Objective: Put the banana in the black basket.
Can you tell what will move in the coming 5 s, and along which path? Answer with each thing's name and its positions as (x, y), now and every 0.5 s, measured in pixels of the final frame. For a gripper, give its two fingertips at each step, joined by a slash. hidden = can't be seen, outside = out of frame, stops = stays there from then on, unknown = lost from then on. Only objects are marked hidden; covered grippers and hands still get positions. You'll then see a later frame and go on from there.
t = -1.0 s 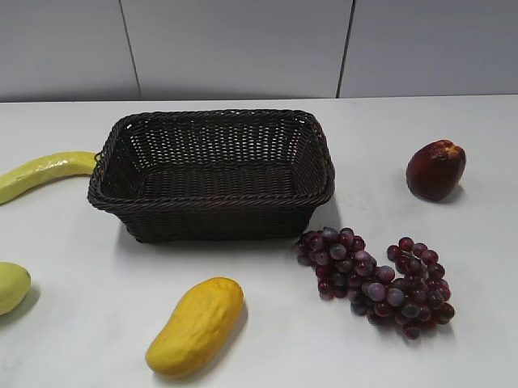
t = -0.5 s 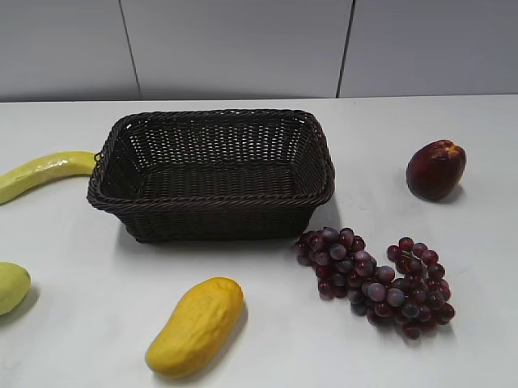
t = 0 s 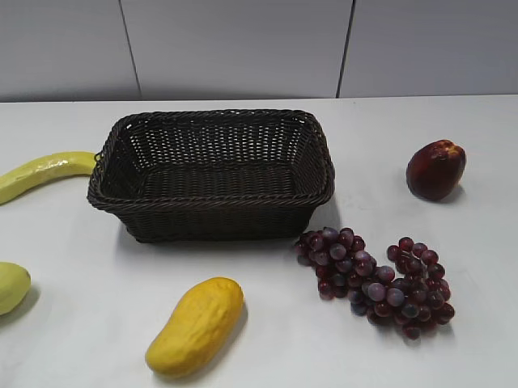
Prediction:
yellow banana: (42, 171) (42, 171) (42, 171) (42, 171) (42, 171) (42, 170) (40, 155) (32, 99) (59, 45) (168, 72) (214, 167)
robot's left gripper: outside outside outside outside/(18, 135) (10, 141)/(37, 170) (24, 156)/(50, 183) (33, 171)/(53, 191) (11, 128)/(30, 143) (18, 37)/(40, 56) (172, 72)/(189, 94) (198, 128)/(219, 156)

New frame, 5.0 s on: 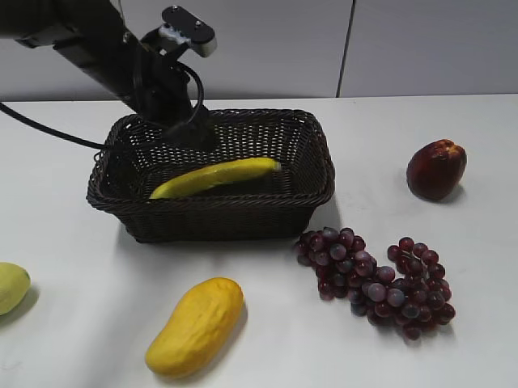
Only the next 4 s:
yellow banana: (215, 175) (224, 185) stops
robot's left gripper: (198, 125)/(220, 155) (184, 85)/(216, 118) (65, 63)/(110, 94) outside outside outside stops

